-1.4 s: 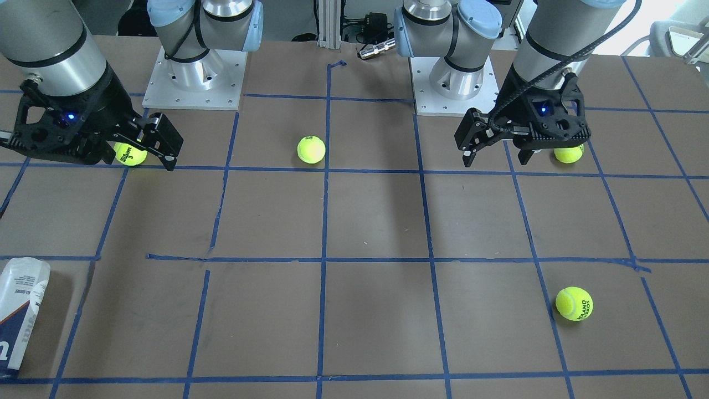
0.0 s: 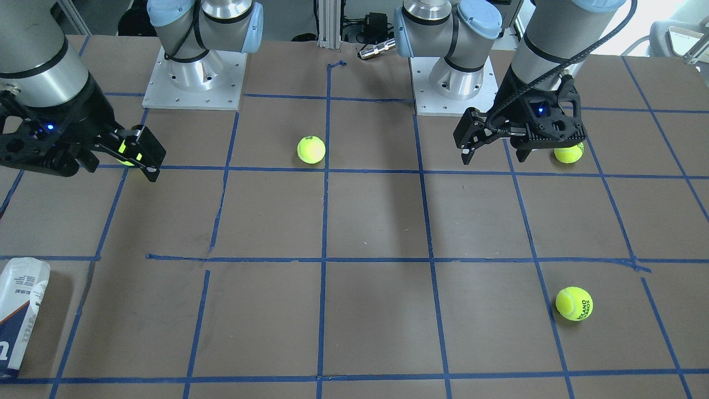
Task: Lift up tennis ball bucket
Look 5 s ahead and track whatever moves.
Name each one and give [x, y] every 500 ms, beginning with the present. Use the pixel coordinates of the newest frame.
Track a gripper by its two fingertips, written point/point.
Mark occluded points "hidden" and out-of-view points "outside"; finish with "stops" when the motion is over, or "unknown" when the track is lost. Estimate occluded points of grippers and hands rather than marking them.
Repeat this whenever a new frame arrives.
white and blue tennis ball can: [16, 317] [16, 317] [16, 317] [16, 317] [16, 317] [16, 317] [16, 317] [14, 316] [11, 315] [46, 319] [115, 326]
robot's right gripper: [152, 177]/[96, 168] [79, 232]/[23, 223] [16, 295]/outside [12, 317]/outside [32, 314]/outside [41, 314]/outside [43, 314]/outside [39, 313]/[6, 316] [33, 311]/outside [67, 313]/[33, 328] [125, 318]/[93, 341]

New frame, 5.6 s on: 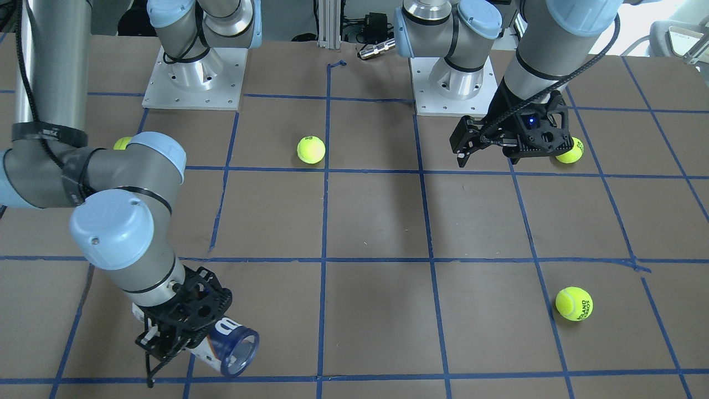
white and blue tennis ball can: [199, 335] [251, 306] [290, 291] [328, 277] [360, 265] [361, 267] stops
robot's left gripper: [509, 161]/[461, 164] [506, 158]/[459, 161] [507, 160]/[460, 163] [511, 158]/[462, 161] [516, 157]/[467, 160] [516, 158]/[466, 161] [517, 159]/[467, 162] [516, 159]/[467, 162] [518, 161]/[469, 164] [507, 197]/[462, 198] [477, 240]/[436, 238]
robot's right gripper: [209, 313]/[183, 345] [265, 291]/[252, 323] [315, 272]/[313, 301] [349, 262]/[353, 287] [354, 258]/[358, 281] [355, 258]/[360, 284] [360, 253]/[364, 286] [366, 248]/[364, 283] [324, 228]/[305, 266] [232, 189]/[189, 226] [202, 149]/[143, 171]

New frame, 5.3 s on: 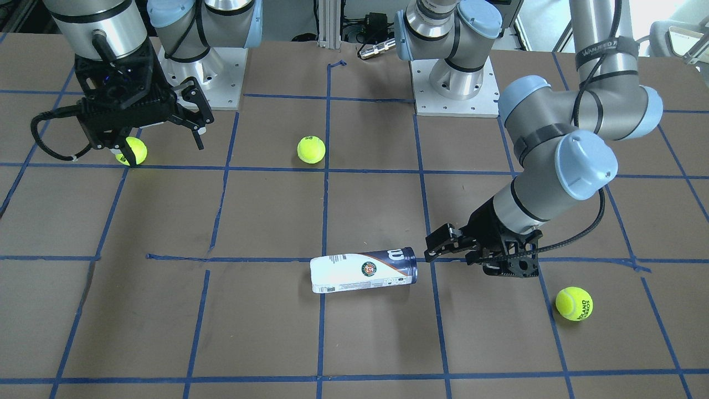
white and blue tennis ball can: [363, 270] [363, 270] [363, 270] [363, 270] [363, 270] [366, 273] [370, 277] [396, 287] [405, 294] [405, 301] [405, 307]
robot's left gripper: [460, 265]/[423, 262] [434, 281]/[402, 279] [424, 274]/[393, 272] [417, 265]/[387, 263] [410, 264]/[381, 261] [401, 264]/[385, 263] [405, 271]/[397, 271] [410, 282]/[410, 282] [410, 287]/[410, 287] [406, 295]/[406, 295] [391, 303]/[390, 303]

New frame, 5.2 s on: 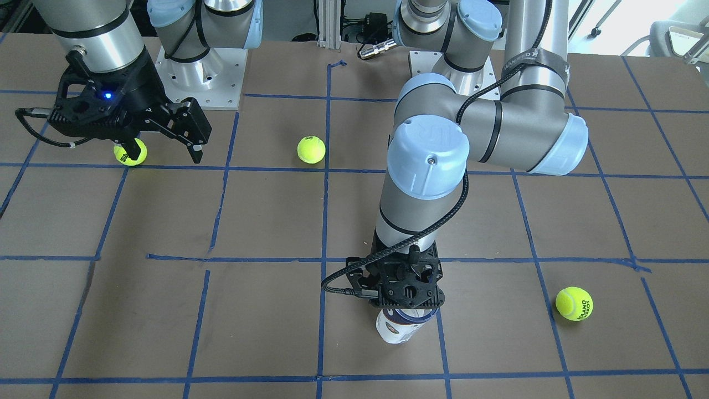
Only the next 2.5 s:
robot's left gripper: [394, 300]/[377, 300] [404, 287]/[358, 288] [440, 254]/[387, 256] [503, 217]/[447, 216] [511, 179]/[458, 179] [510, 159]/[459, 159]

